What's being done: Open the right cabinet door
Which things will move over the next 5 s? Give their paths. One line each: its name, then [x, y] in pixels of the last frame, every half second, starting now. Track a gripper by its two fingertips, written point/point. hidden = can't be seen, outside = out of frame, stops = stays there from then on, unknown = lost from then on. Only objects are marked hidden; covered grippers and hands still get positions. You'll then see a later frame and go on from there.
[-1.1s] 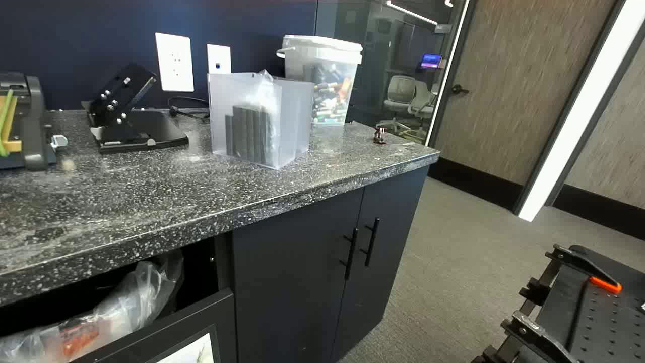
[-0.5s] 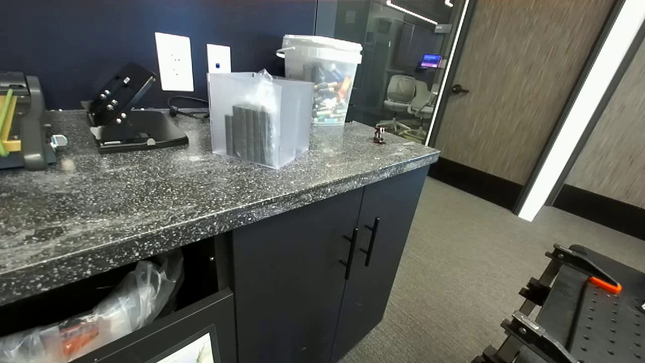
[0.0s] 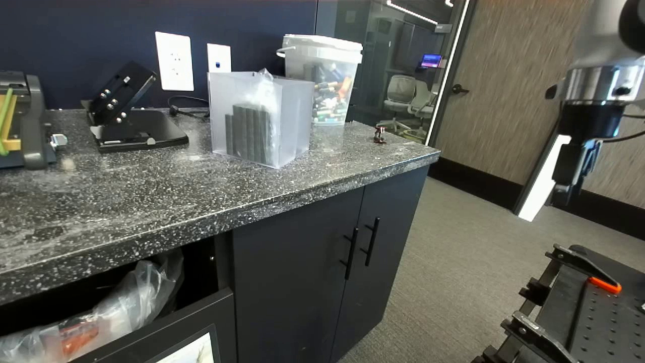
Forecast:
dark cabinet door with bar handle: [378, 252] [378, 252] [378, 252] [378, 252] [378, 252] [378, 252] [378, 252] [385, 256] [396, 262] [408, 268] [415, 268]
gripper: [572, 193]/[561, 203] [477, 242]/[458, 250] [425, 247]/[404, 256] [412, 245]/[391, 253] [399, 240]/[376, 248] [383, 235]/[361, 242] [373, 236]/[363, 239] [374, 241]/[371, 242] [408, 256]/[406, 258] [429, 261]/[427, 263] [438, 262]/[437, 265]

